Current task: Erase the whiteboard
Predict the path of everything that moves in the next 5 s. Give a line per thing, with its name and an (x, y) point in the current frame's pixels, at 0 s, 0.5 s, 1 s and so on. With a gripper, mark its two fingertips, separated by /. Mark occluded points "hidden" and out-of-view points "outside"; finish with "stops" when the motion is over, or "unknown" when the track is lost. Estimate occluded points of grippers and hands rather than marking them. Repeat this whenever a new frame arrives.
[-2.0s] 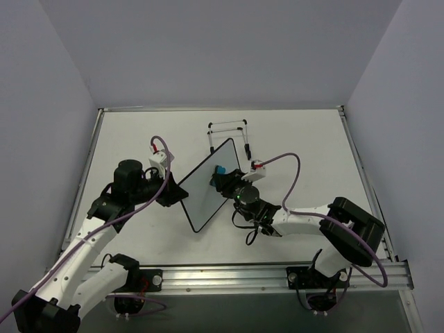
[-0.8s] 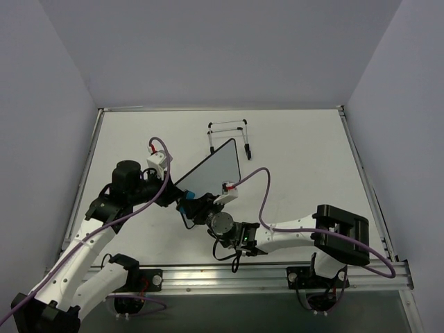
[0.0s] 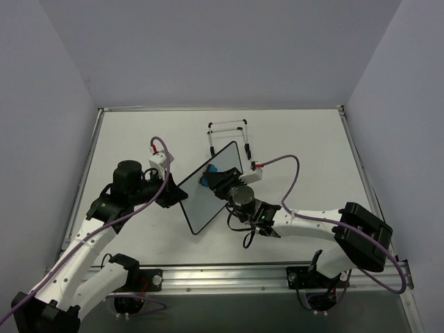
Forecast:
black-framed whiteboard: (213, 187) (213, 189) (212, 187) (217, 191) (225, 201) (226, 204) (225, 204) (225, 203) (241, 176) (234, 143) (225, 124)
blue eraser: (208, 175) (225, 167) (219, 173) (231, 176) (279, 173) (311, 177) (308, 187) stops
robot's left gripper: (188, 195)/(188, 195) (188, 196)/(189, 197) (188, 196)/(189, 197) (189, 197)/(189, 197) (194, 205)/(194, 206) (193, 206)/(194, 206) (192, 206)/(193, 207) (192, 206)/(193, 206) (206, 176)/(206, 176) (198, 126)/(198, 126) (190, 115)/(191, 115)
robot's right gripper: (206, 173)/(209, 175) (223, 164)/(225, 166) (211, 178)/(215, 178) (228, 176)/(231, 176) (279, 152)/(283, 154) (315, 174)/(319, 176) (307, 186)/(311, 188) (304, 174)/(321, 185) (298, 163)/(317, 174) (298, 166)/(318, 175) (302, 164)/(322, 173)

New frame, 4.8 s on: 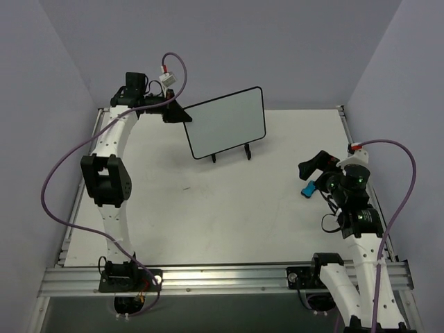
black-framed whiteboard: (226, 123) (224, 125) (219, 128) (220, 128) (225, 125) (226, 124) (227, 127) (227, 130) stops
robot's left gripper: (192, 119)/(192, 119) (191, 119)/(192, 119) (189, 111)/(189, 112) (188, 114)/(188, 114) (195, 110)/(195, 110) (196, 110)/(196, 110) (197, 117)/(197, 117) (198, 117)/(198, 117) (196, 119)/(198, 124) (190, 116)/(195, 125) (155, 92)/(166, 102)

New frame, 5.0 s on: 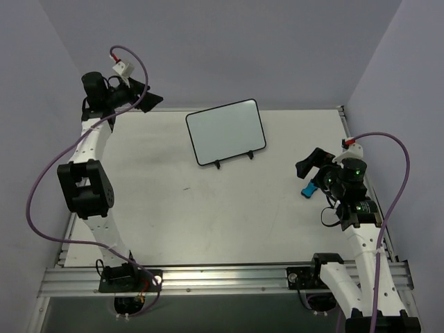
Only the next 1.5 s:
robot's left gripper: (150, 86)/(163, 97) (142, 83)/(168, 85) (97, 169)/(126, 160) (92, 188)/(121, 181)
robot's right gripper: (297, 164)/(318, 172) (308, 157)/(331, 168) (309, 147)/(337, 157) (331, 160)/(362, 170)

